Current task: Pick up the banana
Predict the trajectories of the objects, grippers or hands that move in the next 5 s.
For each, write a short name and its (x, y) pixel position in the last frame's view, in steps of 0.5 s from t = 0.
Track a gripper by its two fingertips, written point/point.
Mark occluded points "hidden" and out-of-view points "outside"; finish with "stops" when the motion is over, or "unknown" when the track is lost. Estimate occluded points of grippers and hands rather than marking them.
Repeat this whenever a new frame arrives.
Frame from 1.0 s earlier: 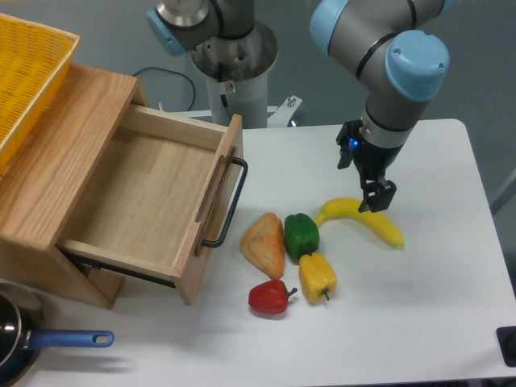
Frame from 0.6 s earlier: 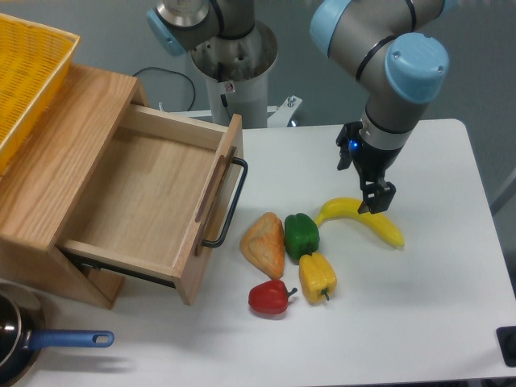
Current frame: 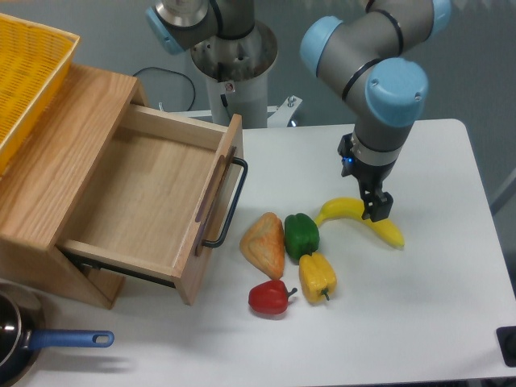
yellow banana: (362, 218) (362, 218) (362, 218) (362, 218) (362, 218) (362, 218) (362, 218) (362, 218) (363, 227) (368, 228) (381, 230)
gripper: (367, 215)/(348, 176) (363, 220)/(346, 181) (361, 235)/(355, 194) (366, 240)/(363, 201) (371, 240)/(370, 202) (373, 238)/(374, 201) (370, 240)/(372, 204) (370, 240)/(372, 203) (369, 235)/(371, 211) (373, 230)/(373, 216) (384, 231)/(385, 219)

